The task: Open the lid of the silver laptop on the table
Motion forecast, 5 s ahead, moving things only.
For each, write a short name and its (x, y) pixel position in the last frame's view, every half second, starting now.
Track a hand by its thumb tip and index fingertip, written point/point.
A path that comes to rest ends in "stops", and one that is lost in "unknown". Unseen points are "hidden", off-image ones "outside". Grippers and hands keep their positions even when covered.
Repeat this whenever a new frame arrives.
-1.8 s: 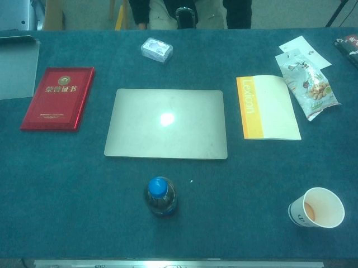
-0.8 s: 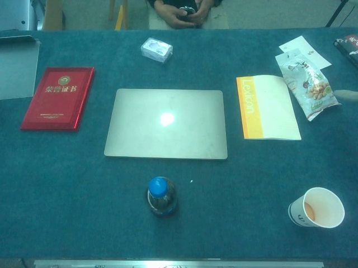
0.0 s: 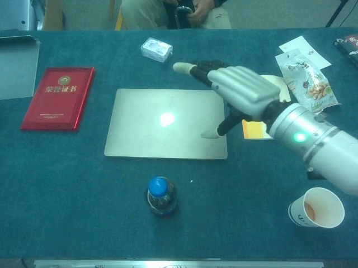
silver laptop: (167, 124) (167, 124) (167, 124) (167, 124) (167, 124) (166, 120) (164, 115) (163, 112) (163, 110) stops
left robot hand: outside outside outside outside outside outside outside outside outside (12, 152)/(40, 126) (46, 154)/(76, 125)
right robot hand: (202, 135)/(174, 67) (184, 153)/(153, 97) (173, 162)/(140, 113) (168, 163)/(135, 116) (165, 160)/(134, 116) (162, 153)/(132, 112) (157, 139)/(125, 99) (156, 126)/(123, 84) (155, 114)/(121, 71) (153, 106)/(119, 63) (153, 105)/(119, 62)
human hand on the left: (180, 0)/(177, 5) outside outside (199, 16)/(200, 26) (199, 14)/(201, 25) (195, 14)/(197, 24) (176, 16)/(179, 25) (166, 18)/(169, 27) stops
human hand on the right: (189, 16)/(191, 23) (200, 9)/(200, 17) (214, 6)/(214, 13) outside outside (228, 18)/(225, 25) (215, 20)/(213, 28) (205, 23)/(205, 31) (202, 24)/(203, 32) stops

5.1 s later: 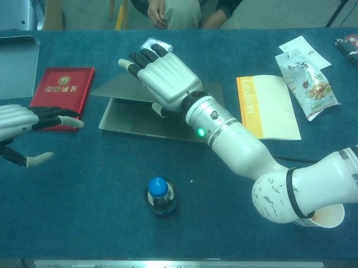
silver laptop: (163, 108) (163, 107) (163, 107) (163, 107) (163, 107) (164, 102) (164, 88) (166, 76) (167, 70) stops
left robot hand: (53, 154)/(83, 125) (75, 151)/(103, 125) (88, 151)/(113, 128) (94, 153)/(118, 132) (94, 154)/(118, 133) (95, 155)/(119, 133) (95, 155)/(118, 133) (94, 155)/(118, 133) (93, 154)/(117, 133) (85, 145)/(108, 123) (50, 119)/(76, 89)
right robot hand: (153, 104)/(119, 61) (153, 102)/(119, 59) (152, 101)/(118, 58) (152, 101)/(118, 58) (158, 93)/(126, 48) (167, 74)/(138, 26) (182, 44)/(159, 2) (204, 18)/(186, 0) (221, 5)/(206, 0) (222, 3)/(213, 0) (261, 4)/(267, 0)
human hand on the left: (163, 18)/(166, 27) (162, 19)/(160, 27) (163, 25)/(159, 31) (166, 28)/(161, 34) (165, 28)/(160, 35) (165, 28)/(160, 34) (168, 28)/(162, 34) outside outside outside outside

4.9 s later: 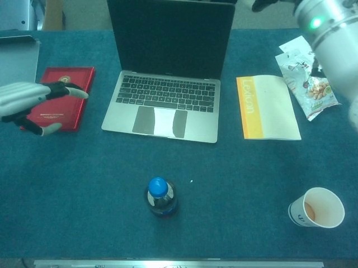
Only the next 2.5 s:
left robot hand: (60, 125)/(87, 97) (10, 97)/(29, 59) outside outside outside outside
right robot hand: (245, 0)/(246, 0) (324, 21)/(350, 0) outside outside outside outside

